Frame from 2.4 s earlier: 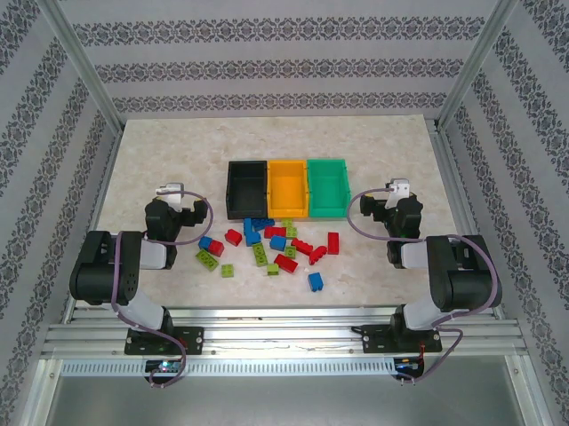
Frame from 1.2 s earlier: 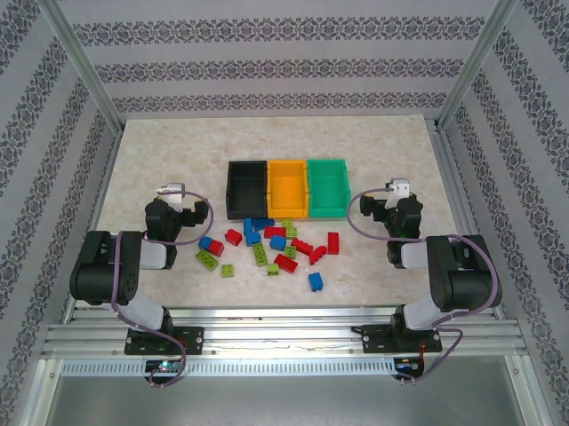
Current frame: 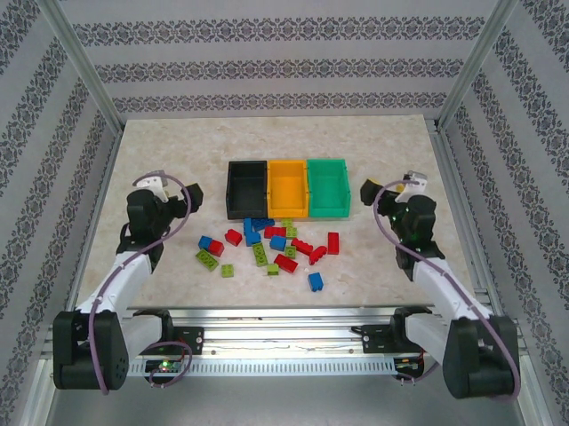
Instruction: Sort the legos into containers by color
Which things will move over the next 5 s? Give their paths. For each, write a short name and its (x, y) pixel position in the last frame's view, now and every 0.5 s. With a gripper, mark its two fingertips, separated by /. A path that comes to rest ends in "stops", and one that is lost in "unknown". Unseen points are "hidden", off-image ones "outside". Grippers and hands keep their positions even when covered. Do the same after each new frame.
small blue brick: (205, 242) (205, 242) (205, 242) (205, 240) (204, 235) (203, 231) (220, 204) (243, 191) (255, 196) stops
robot's left gripper: (168, 192)/(195, 186) (189, 239)/(212, 228) (188, 242)/(209, 234) (193, 244)/(212, 237) (195, 244)/(209, 240) (197, 235)/(206, 233) (213, 183)/(222, 181) (223, 183)/(239, 179) (236, 220)/(252, 220) (239, 226)/(254, 227) (242, 225)/(251, 225)
robot's right gripper: (369, 180)/(395, 187) (328, 201)/(355, 202) (329, 201)/(358, 203) (329, 202)/(358, 203) (329, 203)/(358, 204) (330, 202)/(358, 204) (333, 202)/(363, 204) (328, 205)/(357, 207) stops

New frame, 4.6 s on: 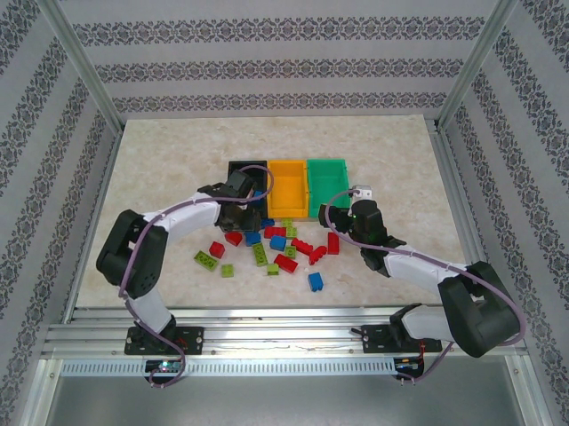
narrow blue brick: (247, 227) (246, 227) hidden (248, 200) (244, 193) stops
small blue brick: (253, 239) (253, 240) (252, 240) (252, 240) (252, 240) (252, 240) hidden hidden hidden hidden (251, 185)
robot's left gripper: (240, 226)/(254, 226) (243, 224)/(250, 225) (240, 212)/(247, 212) (234, 180)/(250, 181) (224, 176)/(241, 176) (210, 186)/(228, 185) (214, 193)/(230, 191) (216, 194)/(232, 192) (214, 195)/(230, 193) (211, 194)/(227, 193) (201, 190)/(218, 190)
robot's right gripper: (325, 206)/(354, 207) (325, 205)/(354, 207) (324, 206)/(352, 207) (319, 205)/(347, 205) (311, 209)/(338, 206) (261, 228)/(282, 222) (245, 238)/(263, 232) (242, 242)/(261, 234) (244, 241)/(258, 234) (246, 234)/(257, 228) (242, 181)/(255, 177)

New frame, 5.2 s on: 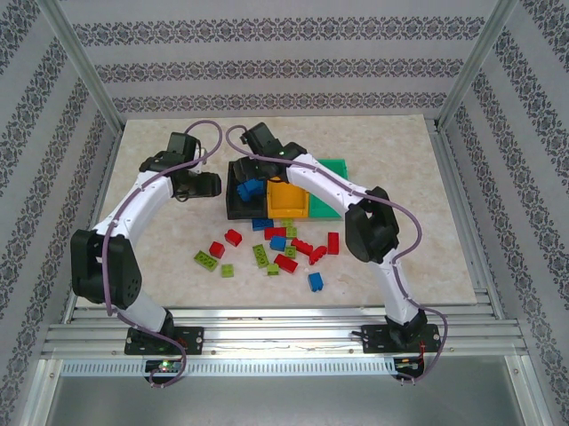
long blue brick: (262, 225) (262, 225) hidden hidden hidden hidden hidden (251, 187) (245, 177) (241, 182) (241, 182)
robot's right gripper: (241, 171)/(258, 167) (245, 210)/(262, 204) (250, 227)/(269, 220) (255, 227)/(277, 221) (249, 224)/(273, 217) (253, 228)/(271, 222) (251, 215)/(269, 209) (240, 174)/(259, 170) (238, 169)/(260, 165) (251, 209)/(273, 202) (267, 245)/(287, 238)

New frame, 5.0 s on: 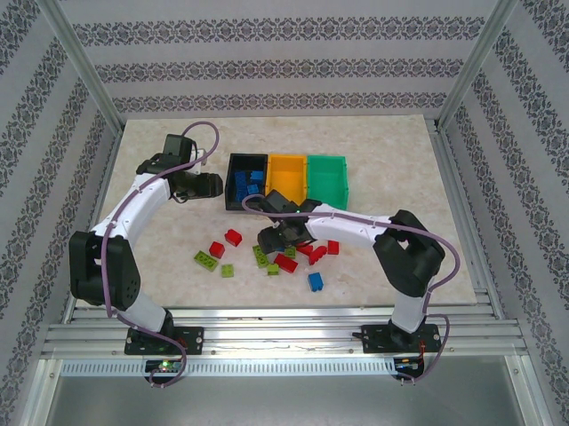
small blue brick: (278, 243) hidden hidden hidden hidden (249, 174) (242, 169) stops
robot's right gripper: (267, 245)/(287, 238) (271, 245)/(288, 239) (267, 243)/(281, 238) (265, 243)/(276, 239) (250, 192)/(262, 189) (239, 164)/(256, 161) (249, 189)/(267, 184) (270, 238)/(288, 232) (295, 266)/(314, 261) (306, 281)/(325, 277) (306, 280)/(317, 278)

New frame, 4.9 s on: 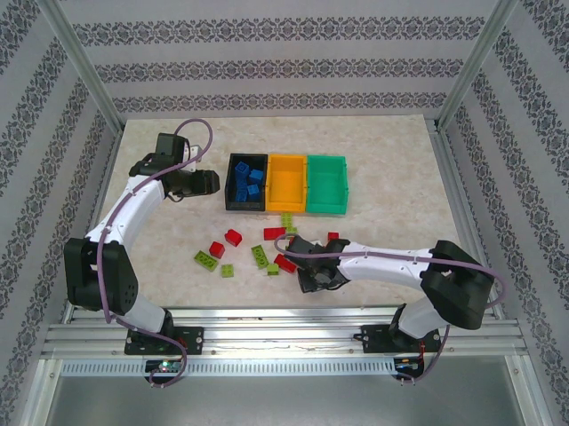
robot's right gripper: (308, 283)/(320, 280) (306, 275)/(315, 273) (263, 225)/(272, 223) (240, 174)/(256, 172) (255, 197)/(272, 194) (276, 219)/(294, 216) (276, 221)/(294, 218) (278, 222)/(291, 219) (282, 221)/(290, 220) (282, 196)/(291, 195) (277, 191)/(294, 189)

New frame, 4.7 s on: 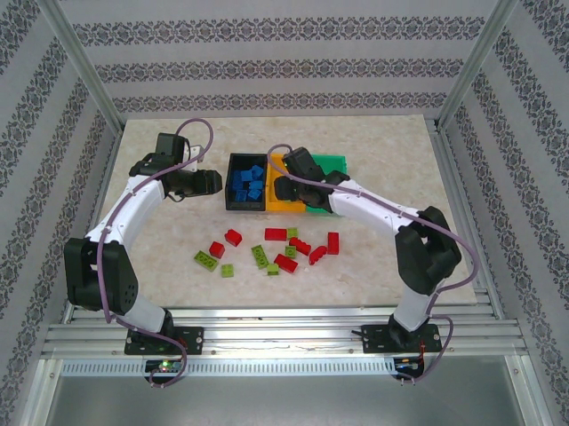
small lime green brick: (292, 233) hidden hidden hidden hidden hidden hidden hidden (290, 184) stops
robot's right gripper: (281, 187)/(298, 186) (278, 211)/(296, 208) (290, 234)/(307, 232) (285, 234)/(301, 231) (289, 237)/(301, 235) (285, 223)/(293, 222) (278, 179)/(290, 178) (282, 195)/(295, 194) (277, 235)/(290, 231) (286, 252)/(299, 249) (281, 252)/(295, 249)

